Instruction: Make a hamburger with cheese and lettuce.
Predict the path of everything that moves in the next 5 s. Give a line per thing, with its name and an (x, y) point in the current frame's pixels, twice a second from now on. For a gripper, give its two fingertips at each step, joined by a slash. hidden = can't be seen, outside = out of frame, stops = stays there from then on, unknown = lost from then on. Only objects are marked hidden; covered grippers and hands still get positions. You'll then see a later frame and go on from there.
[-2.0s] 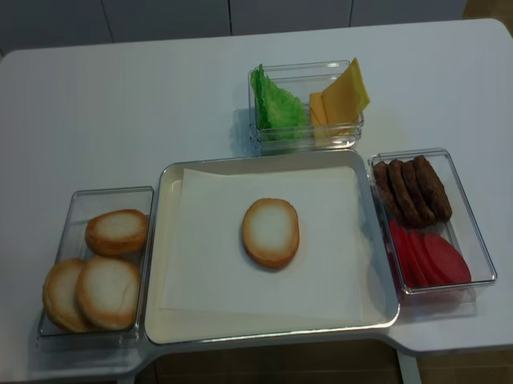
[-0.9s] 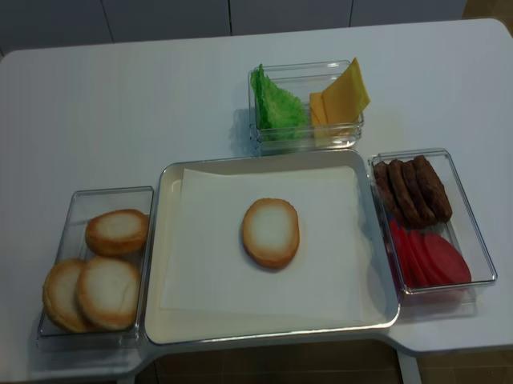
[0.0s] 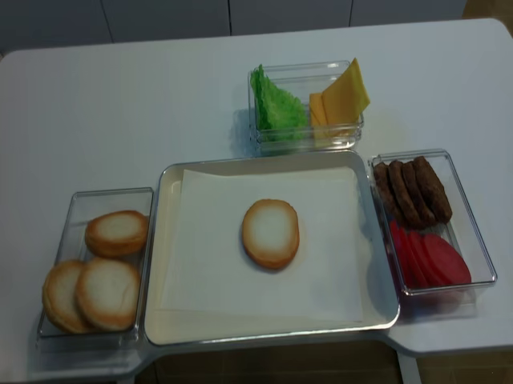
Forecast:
black robot gripper: outside (444, 53)/(447, 48) (336, 26)/(339, 22) (292, 37)/(296, 33) (263, 51)/(267, 47) (258, 66)/(263, 61) (260, 78)/(267, 72) (264, 82)/(270, 77) (265, 81)/(271, 75) (254, 76)/(265, 72) (257, 80)/(265, 76)

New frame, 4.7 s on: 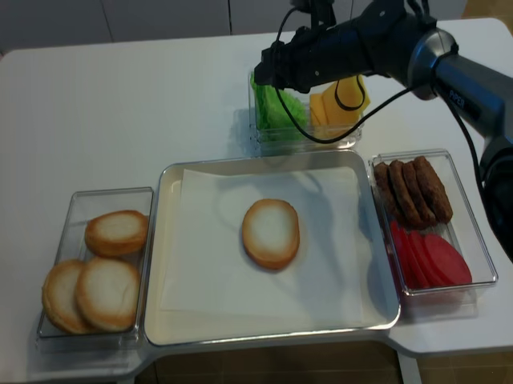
green lettuce leaf: (278, 104) (276, 100) (274, 96) (269, 82) (285, 70) (300, 69) (314, 136) (312, 169) (300, 175) (299, 167) (298, 168)
black robot gripper: (256, 83)/(265, 79) (258, 77)/(264, 74) (260, 71)/(263, 68) (263, 53)/(266, 51) (278, 35)/(281, 32) (292, 27)/(295, 25) (307, 101)/(308, 97) (305, 140)/(306, 136) (293, 145)/(294, 141) (291, 138)/(292, 134) (292, 139)/(293, 135)

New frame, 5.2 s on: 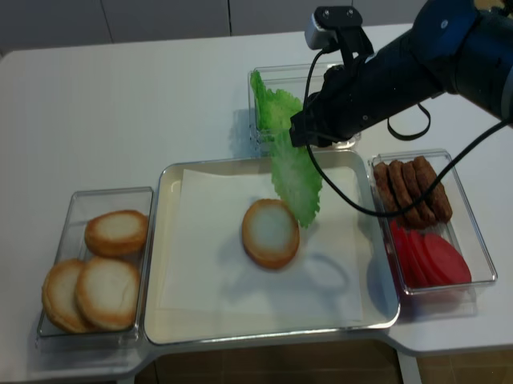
green lettuce leaf: (296, 177) (297, 175) (299, 166) (301, 166) (301, 173) (298, 173) (291, 174) (288, 181) (287, 184) (284, 193) (279, 209)
black robot gripper: (293, 146)/(293, 142) (293, 144)/(293, 140) (295, 135)/(296, 131) (296, 135)/(297, 131) (295, 144)/(296, 140) (290, 147)/(291, 143) (284, 150)/(284, 146) (280, 160)/(279, 156) (278, 167)/(277, 163) (274, 178)/(272, 174) (269, 194)/(267, 190)

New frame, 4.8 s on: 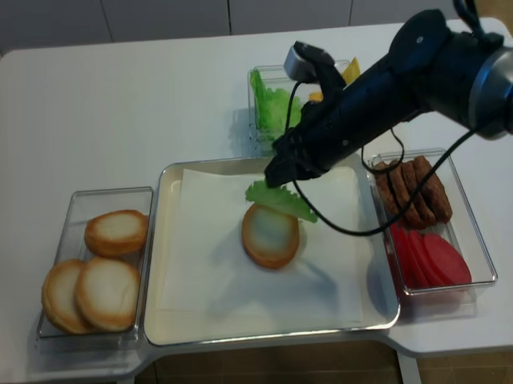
green lettuce leaf: (281, 201) (277, 218) (280, 227) (279, 234) (278, 240) stops
black robot gripper: (270, 187)/(268, 183) (269, 201)/(266, 197) (274, 220)/(271, 216) (268, 218)/(265, 210) (262, 215)/(258, 204) (276, 189)/(273, 176) (347, 154)/(344, 142) (406, 188)/(403, 175) (441, 268)/(439, 251) (471, 347)/(469, 325) outside

